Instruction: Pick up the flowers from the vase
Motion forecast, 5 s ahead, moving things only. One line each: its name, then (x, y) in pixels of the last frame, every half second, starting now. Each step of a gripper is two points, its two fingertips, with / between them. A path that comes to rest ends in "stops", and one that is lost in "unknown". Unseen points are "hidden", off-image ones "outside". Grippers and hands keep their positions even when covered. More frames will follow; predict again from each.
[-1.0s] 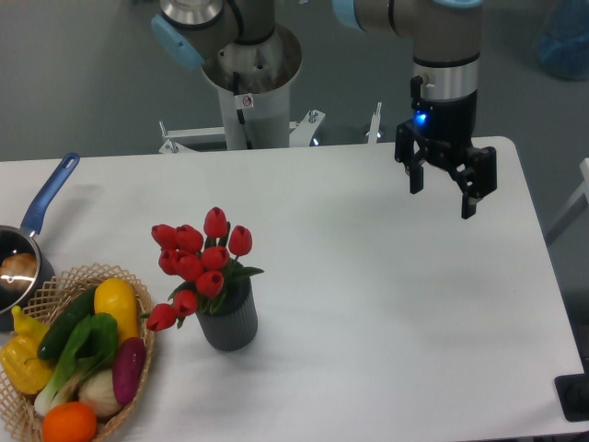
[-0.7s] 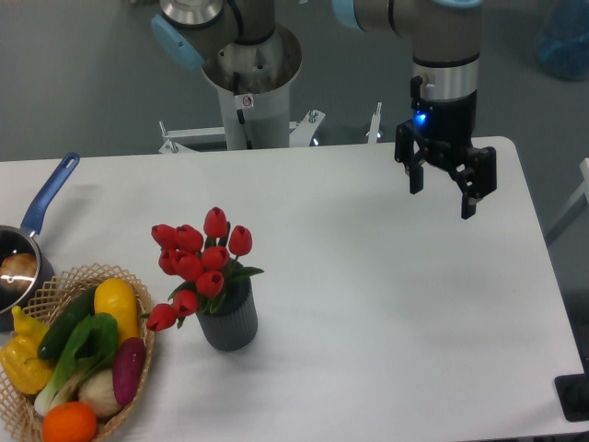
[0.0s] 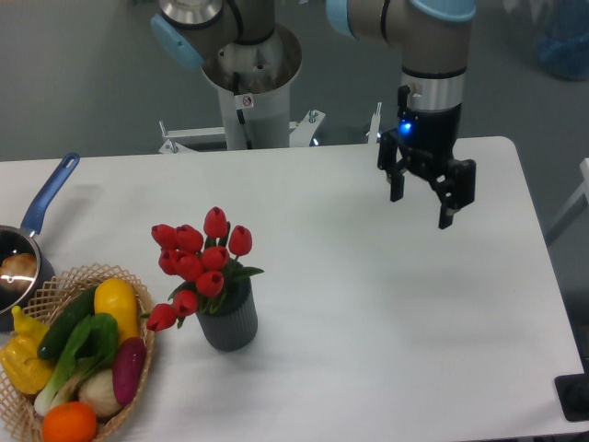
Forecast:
red tulip bouquet: (202, 268) (202, 268) (202, 268) (202, 268) (202, 268) (202, 268) (202, 268) (202, 268) (202, 268) (193, 269) (190, 271)
gripper: (443, 225)/(398, 201) (416, 236)/(373, 210) (380, 246)/(338, 218) (334, 260)/(293, 228) (291, 268)/(252, 231) (270, 271)/(229, 231) (251, 281)/(214, 239) (239, 291)/(204, 248) (234, 293)/(200, 249) (218, 288)/(198, 261) (211, 288)/(194, 264)

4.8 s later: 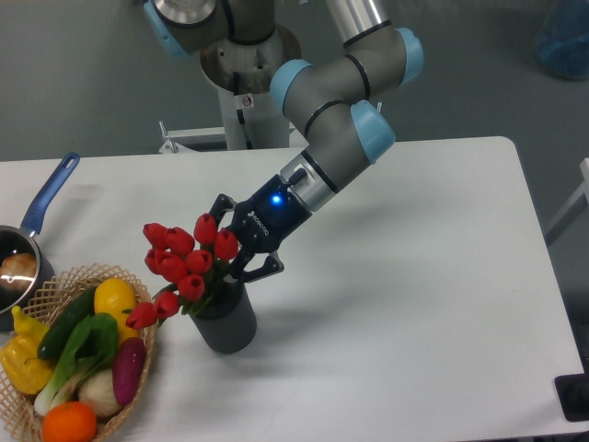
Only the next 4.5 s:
red tulip bouquet: (189, 270) (191, 272) (195, 266) (200, 257) (211, 237) (221, 217) (224, 196) (233, 175) (266, 172) (323, 186)
gripper: (210, 288)/(192, 263) (212, 286)/(197, 265) (213, 283)/(200, 265) (216, 271)/(201, 252) (231, 250)/(214, 230) (234, 234)/(216, 214) (234, 218)/(216, 197) (239, 196)/(220, 174) (258, 187)/(238, 165) (332, 203)/(309, 182)

